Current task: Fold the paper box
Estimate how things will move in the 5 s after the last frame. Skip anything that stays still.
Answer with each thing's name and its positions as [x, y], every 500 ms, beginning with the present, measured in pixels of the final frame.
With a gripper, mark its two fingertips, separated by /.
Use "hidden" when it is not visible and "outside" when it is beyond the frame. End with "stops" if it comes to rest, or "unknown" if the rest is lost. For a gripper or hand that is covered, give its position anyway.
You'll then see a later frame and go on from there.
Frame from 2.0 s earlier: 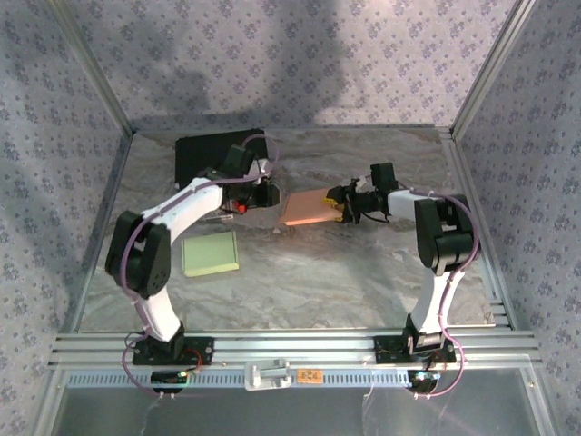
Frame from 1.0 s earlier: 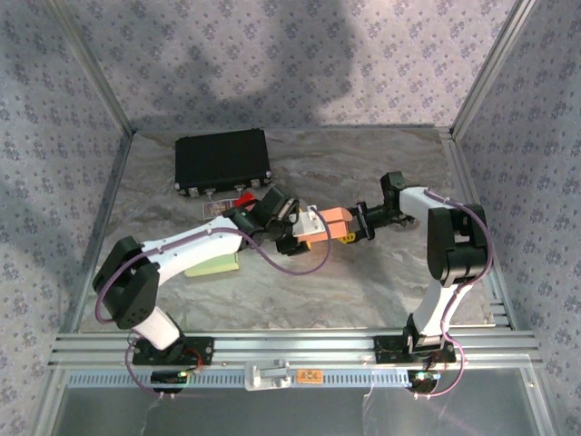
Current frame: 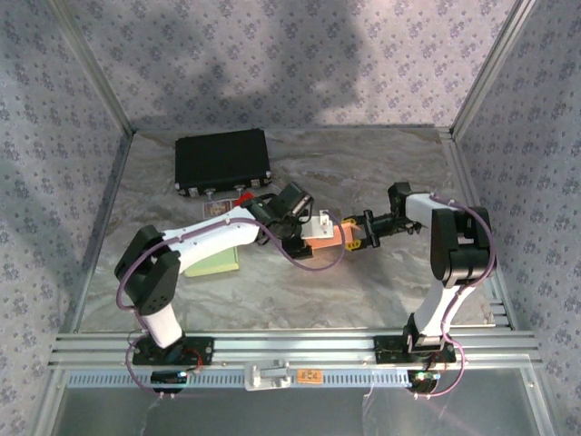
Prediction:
robot's left gripper: [308, 227]/[310, 251] [312, 227]/[314, 248] [315, 227]/[317, 245] [318, 229]/[320, 244] stops
robot's right gripper: [339, 231]/[342, 244] [343, 232]/[348, 251] [378, 207]/[385, 227] [381, 223]/[395, 228] [365, 228]/[379, 225] [365, 227]/[373, 225] [364, 221]/[368, 220] [364, 221]/[365, 221] [363, 224]/[363, 223] [363, 225]/[363, 225] [364, 230]/[364, 230]

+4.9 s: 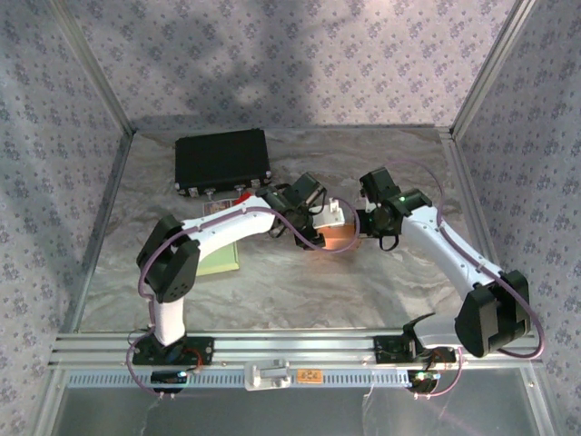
robot's left gripper: [316, 223]/[321, 242] [302, 212]/[312, 227] [296, 220]/[306, 227] [296, 223]/[303, 229] [299, 223]/[301, 225] [303, 223]/[303, 223] [305, 226]/[305, 226] [305, 224]/[305, 224] [306, 226]/[306, 226] [305, 231]/[305, 231] [305, 232]/[305, 232]
robot's right gripper: [364, 230]/[364, 230] [362, 227]/[362, 227] [362, 228]/[362, 228] [361, 227]/[361, 227] [360, 227]/[361, 227] [361, 227]/[362, 227] [361, 226]/[362, 226] [361, 226]/[361, 226] [361, 226]/[361, 226] [355, 226]/[365, 228] [362, 218]/[372, 240]

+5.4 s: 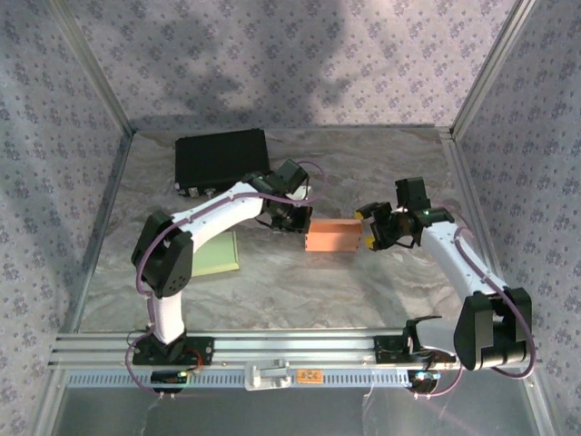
orange paper box: [333, 235] [332, 235] [332, 235] [332, 237] [331, 238] [331, 238] [331, 239] [331, 258] [332, 264] stops
robot's left gripper: [305, 232]/[305, 232] [299, 229]/[308, 229] [294, 225]/[304, 222] [295, 234]/[304, 232] [295, 241]/[302, 239] [299, 228]/[308, 225] [302, 232]/[310, 230] [301, 261]/[308, 262] [293, 246]/[306, 246] [176, 218]/[211, 208] [145, 241]/[179, 232]
robot's right gripper: [357, 218]/[364, 238] [357, 228]/[363, 242] [357, 230]/[362, 244] [356, 231]/[362, 245] [357, 233]/[363, 245] [357, 234]/[363, 246] [357, 234]/[363, 246] [355, 263]/[364, 271] [356, 245]/[381, 261] [409, 221]/[443, 236] [397, 229]/[431, 235]

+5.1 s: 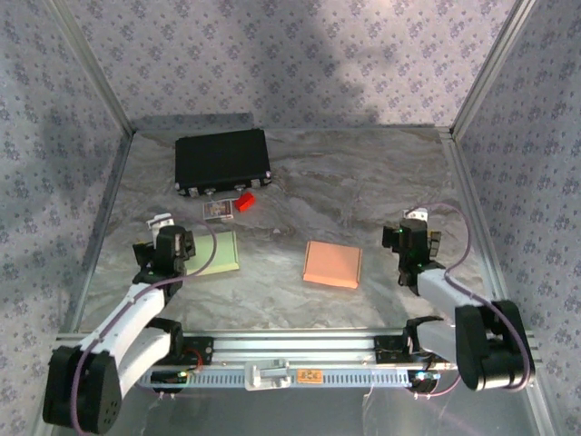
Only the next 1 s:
robot's left gripper: [146, 243]/[180, 235] [161, 227]/[192, 221] [162, 215]/[193, 211]
robot's right gripper: [394, 228]/[427, 232] [391, 208]/[423, 210] [393, 209]/[424, 213]

